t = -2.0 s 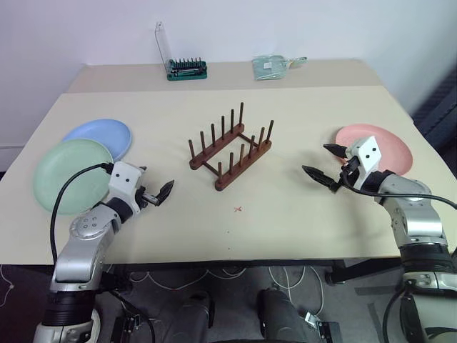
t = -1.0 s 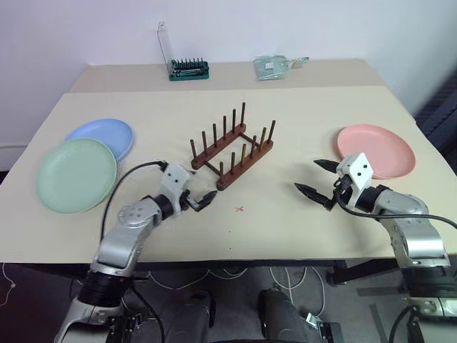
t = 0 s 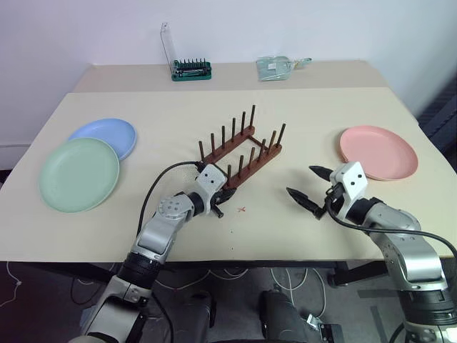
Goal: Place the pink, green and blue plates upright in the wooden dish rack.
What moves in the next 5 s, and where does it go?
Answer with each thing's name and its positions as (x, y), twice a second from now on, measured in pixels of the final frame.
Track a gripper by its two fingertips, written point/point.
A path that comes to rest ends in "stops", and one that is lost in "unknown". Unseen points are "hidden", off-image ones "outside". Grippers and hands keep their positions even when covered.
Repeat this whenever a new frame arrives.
wooden dish rack: (241, 151) (265, 162) (265, 161) (265, 160) (263, 152) (261, 147) stops
pink plate: (376, 151) (376, 151) (376, 151) (376, 151) (375, 150) (374, 150) (376, 150) (374, 118) (340, 64) (308, 88) (301, 104)
left gripper: (236, 189)/(223, 179) (244, 197)/(236, 185) (245, 196)/(238, 186) (246, 195)/(243, 191) (246, 186)/(244, 184) (256, 186)/(254, 184) (261, 188)/(260, 186) (253, 185)/(252, 182) (246, 176)/(244, 174) (249, 179)/(247, 176) (250, 182)/(248, 179)
right gripper: (286, 187)/(308, 166) (288, 199)/(309, 177) (291, 192)/(306, 177) (295, 183)/(301, 177) (306, 175)/(310, 171) (339, 172)/(344, 165) (360, 168)/(365, 161) (354, 136)/(358, 134) (330, 87)/(334, 85) (308, 97)/(311, 95) (301, 96)/(304, 94)

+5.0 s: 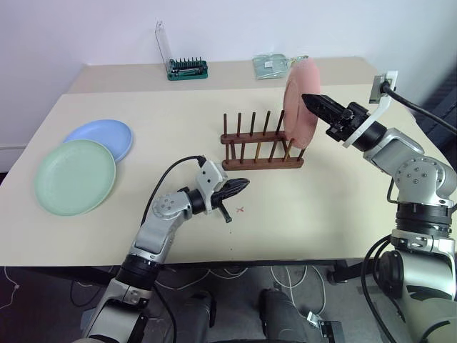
pink plate: (301, 104) (303, 118) (303, 118) (303, 118) (303, 118) (303, 118) (299, 117) stops
green plate: (76, 176) (76, 176) (76, 176) (76, 176) (71, 177) (87, 169) (145, 91) (199, 75) (211, 77) (224, 79) (247, 72)
blue plate: (97, 144) (97, 144) (97, 144) (97, 144) (94, 142) (93, 141) (88, 144) stops
left gripper: (250, 182)/(248, 179) (248, 177)/(246, 175) (168, 120)/(138, 114) (46, 177)/(31, 194) (57, 196)/(51, 203) (56, 191)/(54, 194) (103, 96)/(100, 98) (156, 69)/(153, 71) (162, 58)/(158, 65) (146, 31)/(135, 50) (177, 120)/(153, 113)
right gripper: (301, 96)/(304, 94) (333, 73)/(361, 69) (246, 146)/(263, 104) (228, 163)/(241, 126) (224, 164)/(237, 127) (225, 164)/(239, 128) (215, 150)/(225, 109) (207, 137)/(212, 104) (216, 120)/(214, 115) (224, 113)/(224, 109) (243, 93)/(245, 91)

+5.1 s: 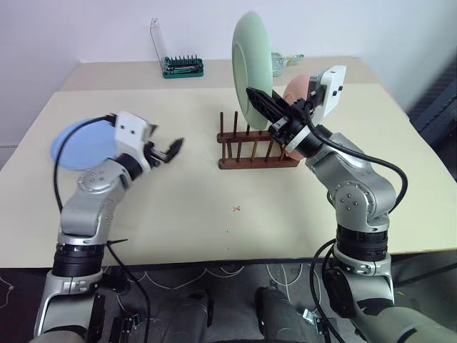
green plate: (252, 71) (266, 86) (265, 104) (263, 118) (263, 118) (263, 118) (263, 118) (262, 118) (257, 117) stops
blue plate: (87, 144) (87, 144) (87, 144) (87, 144) (87, 144) (87, 144) (86, 144) (126, 116) (184, 57) (196, 52) (199, 50)
left gripper: (184, 138)/(157, 126) (221, 168)/(201, 147) (226, 171)/(206, 151) (227, 171)/(207, 151) (176, 155)/(158, 147) (72, 136)/(63, 151) (86, 158)/(81, 161) (97, 134)/(95, 136) (144, 69)/(141, 71) (152, 59)/(148, 63) (152, 44)/(144, 54)
right gripper: (246, 89)/(249, 87) (259, 89)/(262, 88) (255, 91)/(267, 93) (252, 88)/(277, 87) (244, 85)/(277, 59) (206, 112)/(231, 69) (207, 122)/(229, 80) (206, 125)/(224, 83) (197, 131)/(202, 89) (203, 121)/(205, 88) (204, 104)/(202, 101)

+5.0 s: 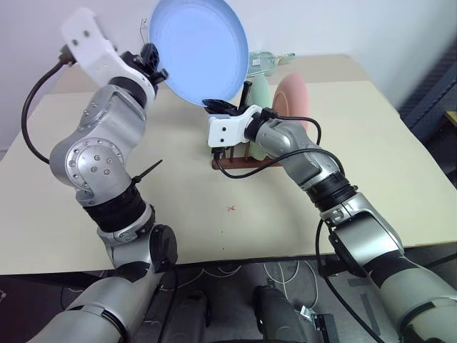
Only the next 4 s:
blue plate: (199, 50) (185, 51) (196, 64) (211, 80) (218, 96) (222, 115) (224, 117) (227, 119) (228, 119)
left gripper: (152, 44)/(144, 54) (14, 16)/(0, 39) (104, 121)/(80, 123) (188, 183)/(162, 168) (197, 185)/(172, 170) (199, 186)/(174, 170) (203, 186)/(178, 170) (206, 185)/(183, 169) (207, 185)/(184, 169)
right gripper: (204, 104)/(202, 101) (193, 106)/(193, 102) (197, 99)/(199, 96) (205, 90)/(208, 89) (210, 92)/(214, 90) (206, 92)/(227, 94) (253, 120)/(275, 112) (300, 148)/(323, 130) (317, 164)/(341, 144)

